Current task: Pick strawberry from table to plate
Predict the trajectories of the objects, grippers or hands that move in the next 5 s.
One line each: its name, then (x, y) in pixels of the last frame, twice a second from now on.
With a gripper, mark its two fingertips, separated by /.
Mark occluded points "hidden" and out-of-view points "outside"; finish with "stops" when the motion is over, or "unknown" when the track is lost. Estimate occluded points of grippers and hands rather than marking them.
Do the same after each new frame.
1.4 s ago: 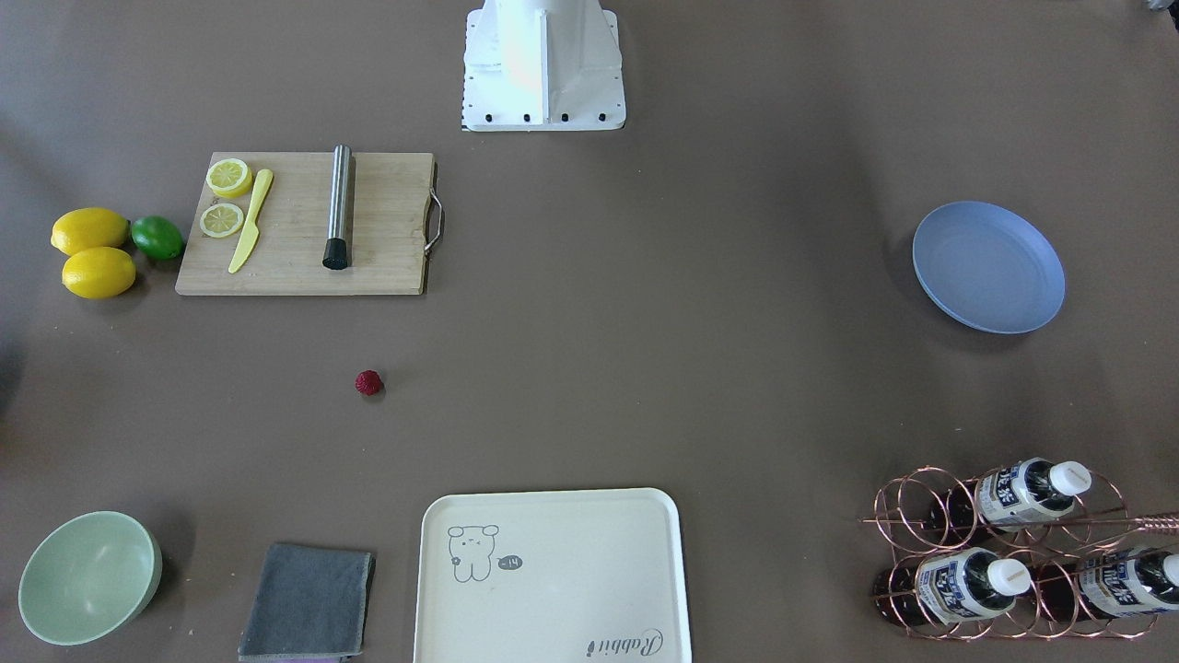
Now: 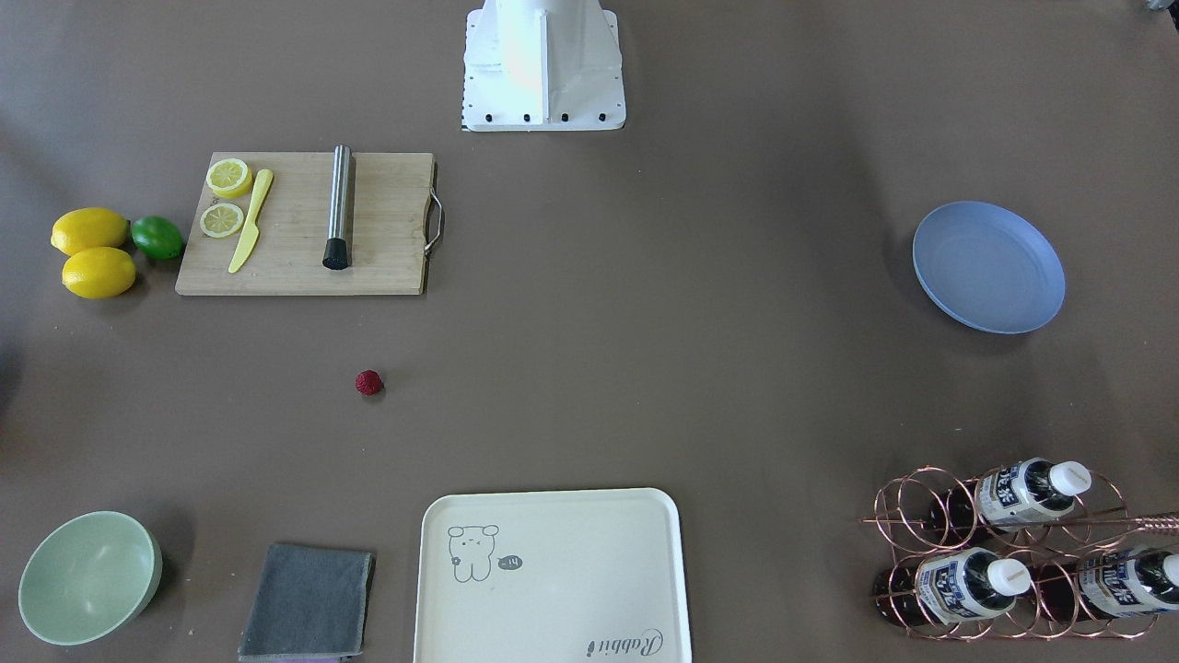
blue plate: (989, 267) (989, 267) (989, 267) (989, 267) (989, 267) (989, 267) (959, 274) (927, 281) (840, 287) (693, 287) (584, 279)
robot's left gripper: outside outside outside/(1156, 227) (1151, 264)/(1095, 257) (1108, 279)/(1055, 275) (1080, 281)/(1032, 276) (1049, 283)/(1041, 282) (1027, 281)/(1023, 281) (915, 275)/(913, 275) (746, 272)/(744, 272) (633, 256)/(630, 256)
robot's right gripper: outside outside outside outside outside outside outside outside outside (73, 280)/outside (254, 295)/(183, 314)

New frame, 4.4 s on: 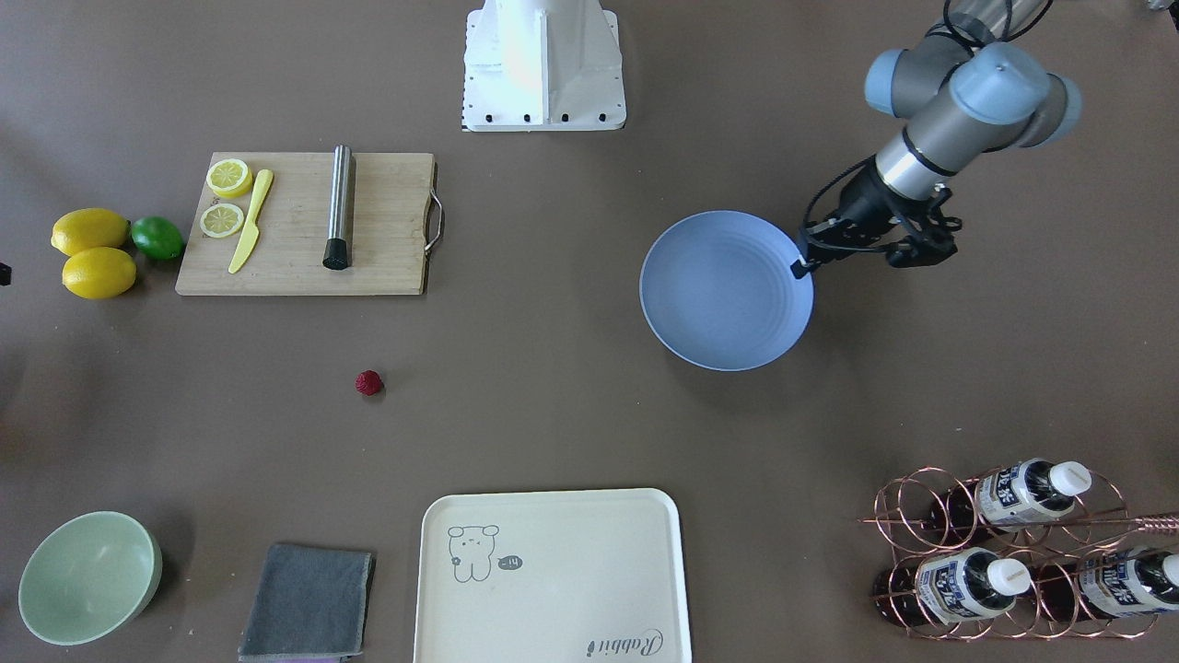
blue plate: (726, 289) (616, 281) (540, 275) (534, 273) stops
red strawberry: (368, 383) (368, 383) (368, 383) (368, 383) (368, 383) (373, 378) (394, 358) (414, 338) (477, 280) (516, 252) (522, 259)
robot's left gripper: (799, 274)/(797, 275) (659, 259)/(656, 259) (604, 255)/(602, 256) (599, 253)/(597, 254) (600, 252)/(596, 253) (620, 247)/(582, 254) (626, 243)/(579, 251) (645, 250)/(597, 257) (814, 300)/(759, 303) (901, 310)/(842, 311) (906, 309)/(848, 310)
robot's right gripper: (4, 275)/outside (211, 290)/(138, 309) (339, 326)/(272, 341) (382, 356)/(321, 366) (391, 371)/(335, 378) (387, 376)/(342, 382) (380, 379)/(356, 382) (408, 358)/(385, 361) (500, 266)/(479, 270) (527, 249)/(507, 252) (541, 262)/(521, 265)

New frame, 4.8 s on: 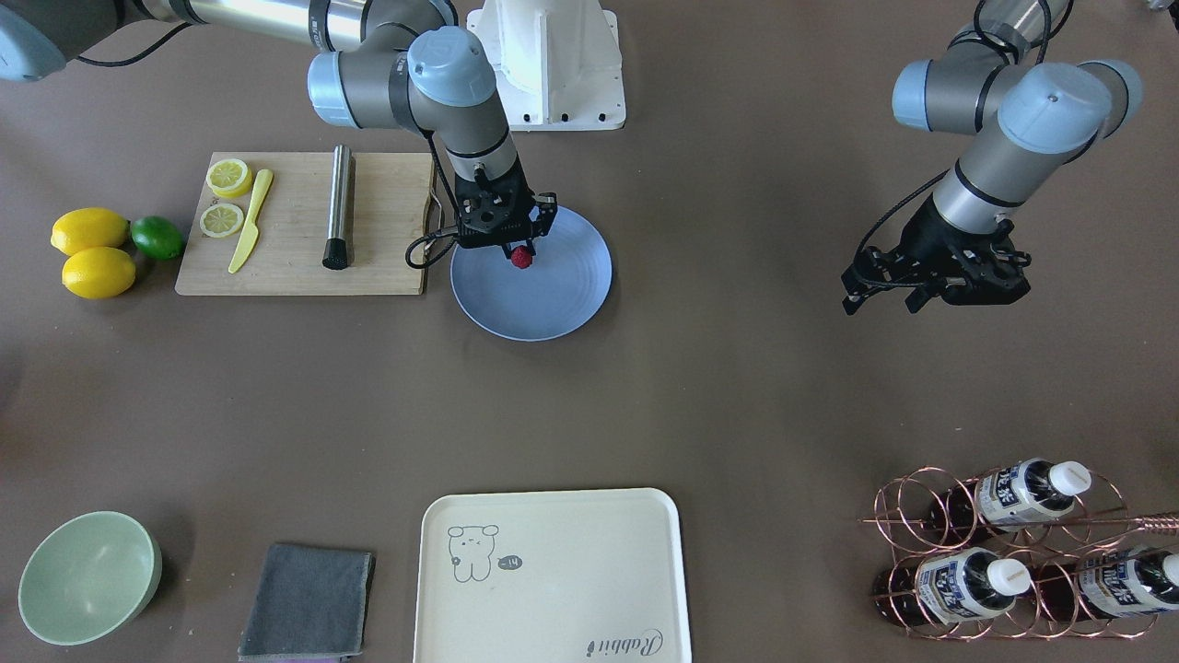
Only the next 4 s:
robot's left gripper: (906, 309)/(847, 310) (907, 309)/(848, 310) (914, 310)/(855, 310) (1059, 304)/(992, 298) outside/(1162, 252) outside outside outside outside
robot's right gripper: (533, 255)/(513, 258) (543, 268)/(521, 270) (551, 268)/(495, 275) (381, 306)/(309, 315) (8, 304)/outside outside outside stops

